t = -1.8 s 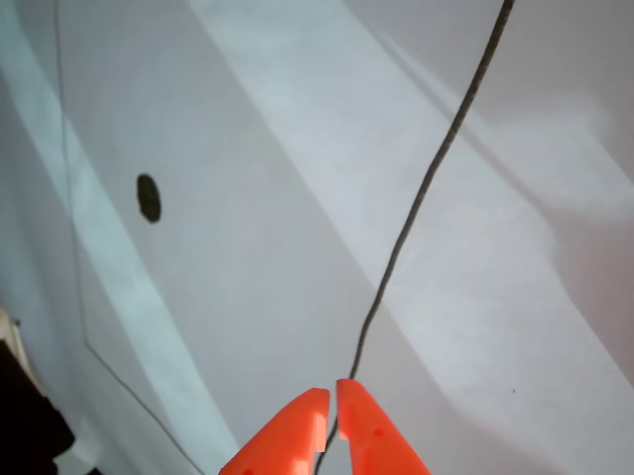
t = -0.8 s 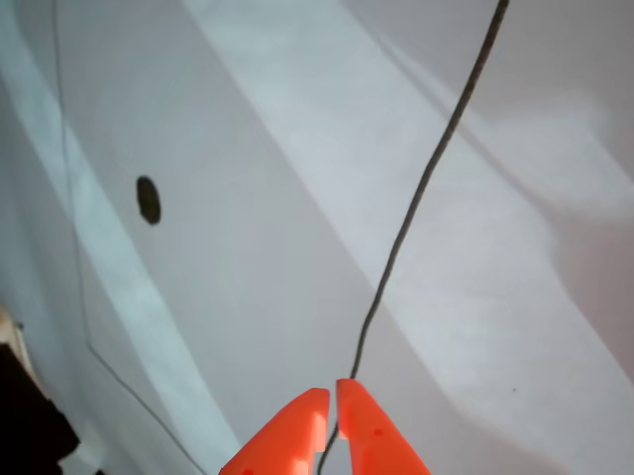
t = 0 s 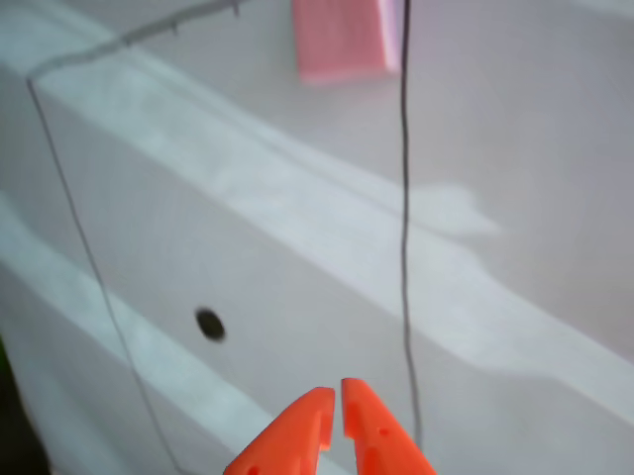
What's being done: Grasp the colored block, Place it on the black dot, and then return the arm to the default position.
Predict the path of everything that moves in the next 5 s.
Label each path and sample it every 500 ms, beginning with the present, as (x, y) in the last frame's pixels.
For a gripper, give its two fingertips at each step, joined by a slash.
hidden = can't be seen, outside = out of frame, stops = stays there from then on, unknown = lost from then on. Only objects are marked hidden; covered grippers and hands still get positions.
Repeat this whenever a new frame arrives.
pink foam cube: (347, 28) (308, 261) (293, 258) (288, 255) (176, 259) (227, 310) (212, 362) (234, 394) (293, 395) (304, 396) (304, 396)
orange gripper: (328, 389)/(350, 380) (329, 389)/(351, 379) (225, 384)/(351, 378) (96, 388)/(352, 376) (32, 408)/(351, 380) (35, 406)/(351, 380) (81, 395)/(351, 379) (147, 383)/(354, 379) (224, 378)/(363, 383) (243, 380)/(367, 387) (243, 380)/(367, 387)

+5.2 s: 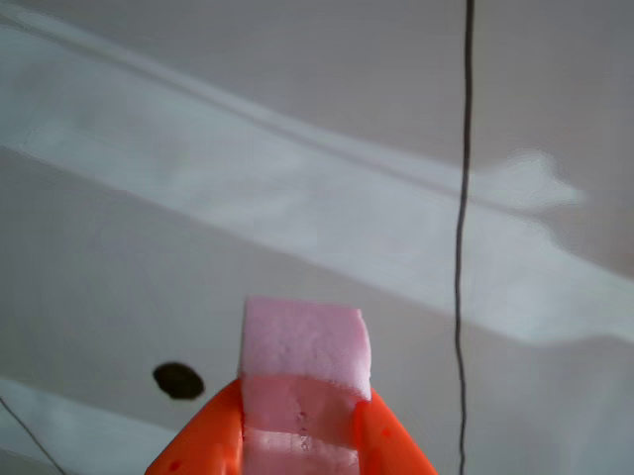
pink foam cube: (304, 396) (304, 396) (304, 396) (304, 396) (304, 396) (300, 396) (289, 397) (272, 409) (232, 312) (111, 217) (167, 192)
orange gripper: (243, 380)/(367, 387) (243, 380)/(367, 387) (243, 380)/(366, 387) (243, 380)/(365, 387) (243, 381)/(365, 388) (236, 380)/(363, 387) (219, 379)/(359, 384) (129, 388)/(353, 381) (25, 409)/(348, 379) (5, 415)/(350, 378) (165, 403)/(350, 380)

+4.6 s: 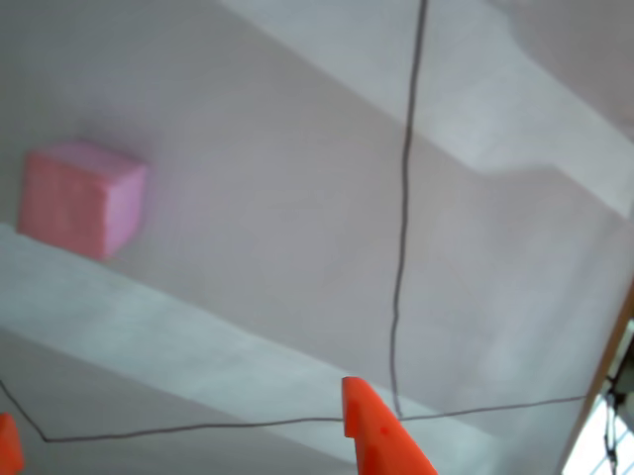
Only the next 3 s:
pink foam cube: (83, 200) (188, 191) (285, 186) (327, 184) (207, 174) (140, 178) (125, 176)
orange gripper: (5, 416)/(351, 378) (206, 400)/(349, 380) (324, 390)/(347, 381) stops

